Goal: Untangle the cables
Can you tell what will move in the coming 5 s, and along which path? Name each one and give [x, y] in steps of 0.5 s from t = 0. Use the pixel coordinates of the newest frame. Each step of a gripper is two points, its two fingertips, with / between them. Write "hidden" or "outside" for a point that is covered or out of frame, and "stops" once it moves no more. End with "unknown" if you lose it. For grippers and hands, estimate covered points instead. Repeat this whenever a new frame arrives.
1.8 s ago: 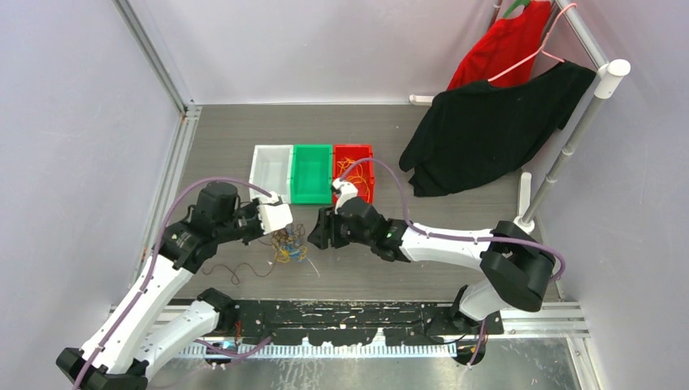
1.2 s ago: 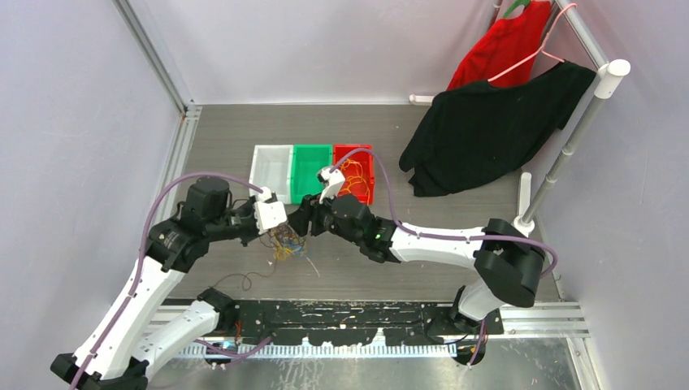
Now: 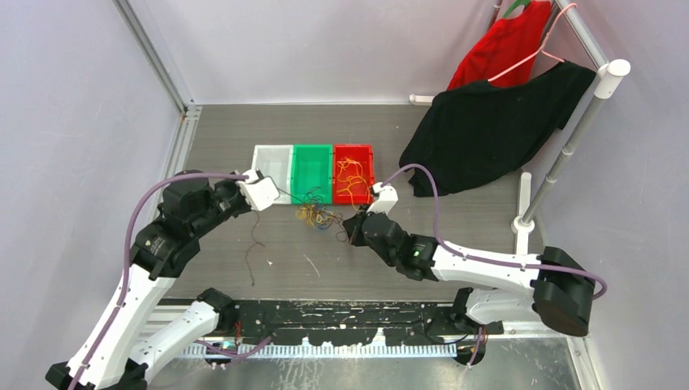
brown cable: [282, 222] [280, 191] [262, 167] [234, 146] [254, 139] [272, 148] [271, 146] [272, 124] [271, 158] [276, 172] [272, 173]
yellow cable: [312, 215] [322, 215] [326, 227] [325, 243] [325, 250] stops
tangle of blue, yellow and brown cables: [320, 214] [329, 218] [331, 229] [327, 242] stops
robot's left gripper: [257, 176]/[257, 177] [238, 137]/[239, 137] [203, 96]/[204, 96] [169, 50]/[170, 50] [220, 78]/[221, 79] [243, 84]/[244, 85] [245, 80]/[246, 81] [241, 56]/[242, 56] [256, 99]/[257, 99] [262, 128]/[262, 128] [257, 134]/[258, 134]
robot's right gripper: [346, 221]/[346, 221] [356, 223]/[358, 223] [363, 235]/[366, 234] [362, 240]/[366, 239] [356, 237]/[361, 236] [356, 233]/[362, 232] [359, 232]/[364, 231] stops

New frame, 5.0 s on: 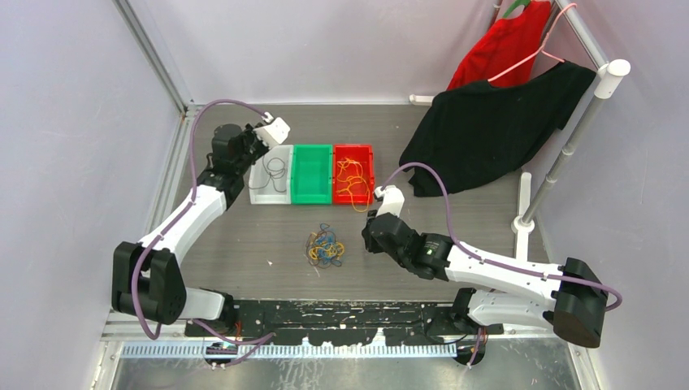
robot's left gripper: [257, 133]/[257, 134] [282, 142]/[282, 142] [271, 142]/[272, 142] [277, 155]/[278, 155] [274, 143]/[286, 157] [241, 165]/[251, 172] [241, 179]/[250, 182] [247, 178]/[253, 178] [249, 172]/[251, 172] [252, 170]/[253, 170] [270, 171]/[271, 172]

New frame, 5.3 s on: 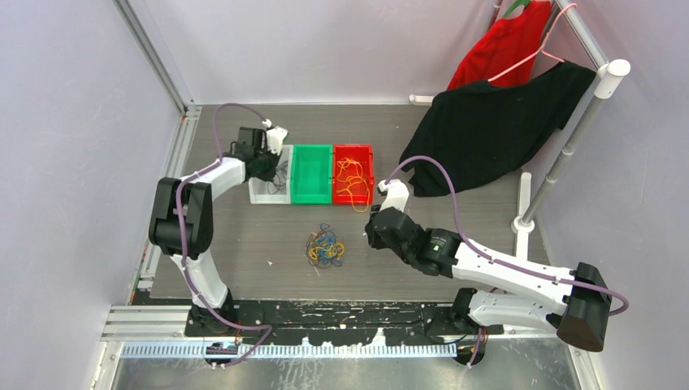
robot's left gripper: [273, 173]/[273, 173] [262, 152]/[276, 160] [268, 172]/[286, 189] [283, 217]/[296, 230] [280, 213]/[293, 228] [278, 207]/[292, 223] [277, 207]/[290, 224] stops
robot's right gripper: [367, 227]/[371, 227] [366, 225]/[370, 224] [361, 217]/[371, 216] [347, 211]/[355, 210] [347, 207]/[355, 205] [350, 207]/[355, 206] [353, 205]/[353, 205] [351, 173]/[351, 173] [353, 177]/[353, 177] [348, 175]/[357, 174] [342, 157]/[359, 155]

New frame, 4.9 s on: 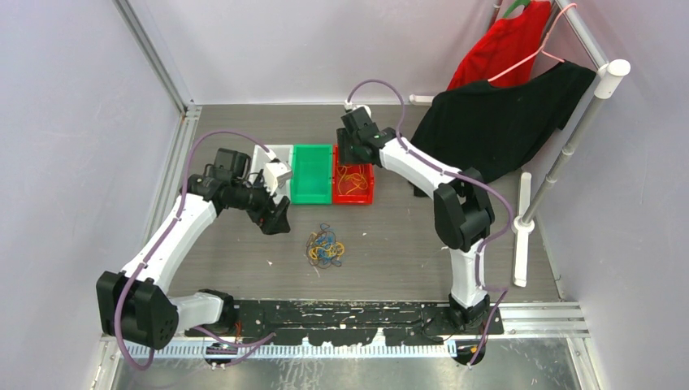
yellow cable: [325, 250] [325, 250] [325, 250] [323, 249] [310, 241] [305, 243] [301, 241] [295, 236] [298, 240] [302, 241] [300, 236]
tangle of blue, yellow and brown cables: [325, 247] [325, 247] [325, 247] [323, 246] [311, 241] [308, 245] stops
robot's left gripper: [276, 210]/[290, 228] [286, 212]/[297, 226] [312, 227]/[319, 235] [315, 231]/[315, 233] [299, 226]/[299, 227] [296, 233]/[296, 233] [295, 225]/[295, 225] [297, 208]/[298, 209] [297, 217]/[297, 217] [294, 212]/[294, 212] [291, 208]/[291, 209]
robot's right gripper: [343, 161]/[359, 159] [350, 164]/[368, 164] [364, 205]/[377, 205] [356, 213]/[366, 214] [336, 231]/[352, 230] [314, 229]/[332, 225] [305, 227]/[321, 222] [299, 229]/[314, 223] [298, 222]/[313, 217] [298, 224]/[312, 218] [305, 225]/[320, 219]

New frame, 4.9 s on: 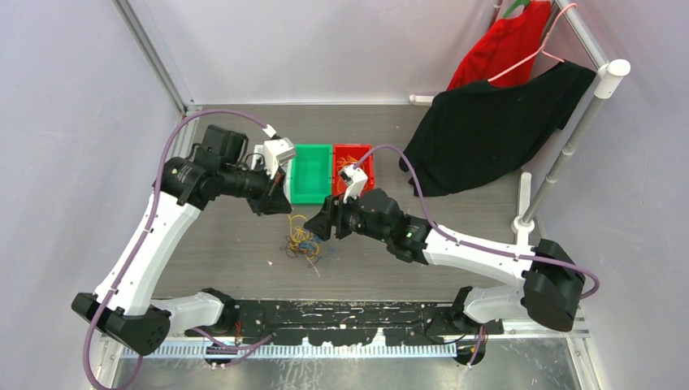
yellow cable: [300, 236] [297, 235] [296, 222] [299, 191] [302, 176] [297, 194] [289, 196] [290, 191] [300, 181] [315, 171] [352, 165]
robot's left gripper: [291, 208]/[291, 209] [290, 206]/[291, 206] [290, 194]/[290, 195] [278, 151]/[279, 151] [269, 130]/[270, 131] [271, 158]/[272, 159] [277, 168]/[277, 169] [279, 167]/[280, 168] [282, 167]/[282, 168] [269, 159]/[288, 187] [261, 169]/[283, 198]
robot's right gripper: [305, 225]/[321, 218] [298, 228]/[313, 221] [282, 217]/[299, 211] [302, 233]/[320, 227] [306, 235]/[324, 230] [300, 212]/[322, 200] [291, 209]/[311, 191] [280, 199]/[291, 189] [276, 190]/[277, 189] [318, 157]/[319, 157] [352, 153]/[353, 153]

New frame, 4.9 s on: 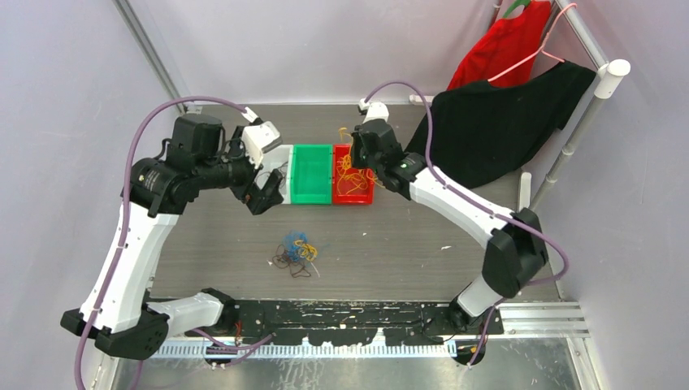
yellow cable: [352, 164] [352, 172] [355, 180] stops
robot's left gripper: [262, 168]/[283, 198] [259, 171]/[281, 201] [259, 172]/[280, 203] [259, 172]/[280, 203] [259, 172]/[280, 203] [259, 172]/[280, 203] [259, 177]/[280, 208] [258, 179]/[277, 208] [256, 180]/[275, 206] [258, 187]/[275, 213] [258, 188]/[275, 215]
robot's right gripper: [352, 152]/[352, 152] [347, 144]/[347, 144] [354, 153]/[354, 153] [355, 168]/[367, 169] [346, 157]/[361, 158] [347, 162]/[351, 162] [354, 167]/[357, 167] [349, 151]/[368, 153] [361, 186]/[377, 186] [357, 190]/[367, 189] [359, 179]/[367, 177]

